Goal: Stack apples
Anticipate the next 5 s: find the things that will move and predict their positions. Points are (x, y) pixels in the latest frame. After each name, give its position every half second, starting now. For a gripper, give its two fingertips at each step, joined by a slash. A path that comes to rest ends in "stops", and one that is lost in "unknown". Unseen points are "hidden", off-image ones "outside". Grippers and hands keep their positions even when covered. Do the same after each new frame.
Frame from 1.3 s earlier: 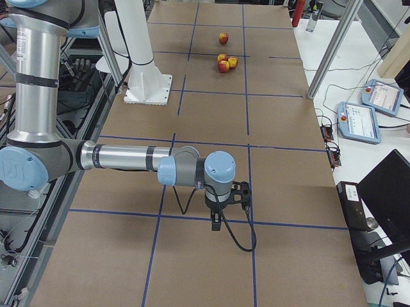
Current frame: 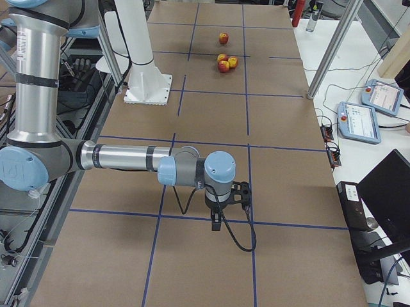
red-yellow apple: (224, 38) (224, 38) (224, 38) (224, 38) (224, 38) (224, 38) (224, 38) (224, 38) (225, 39) (227, 43) (230, 46)
right gripper: outside outside outside (227, 35)/(227, 31) (225, 37)/(225, 33) (223, 40)/(223, 35) (222, 41)/(222, 37) (222, 42)/(222, 37) (224, 43)/(224, 39) (227, 47)/(227, 42) (230, 50)/(230, 46)

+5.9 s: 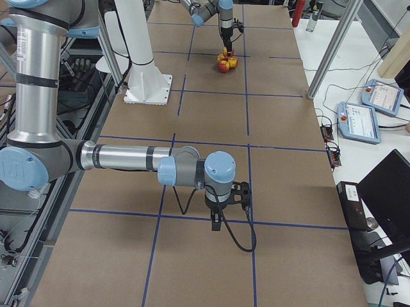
right gripper: (229, 56)/(229, 52) (228, 57)/(228, 53) (228, 58)/(227, 53) (228, 58)/(227, 53) (232, 53)/(231, 48) (236, 41)/(235, 37) (238, 24)/(238, 20) outside outside outside outside

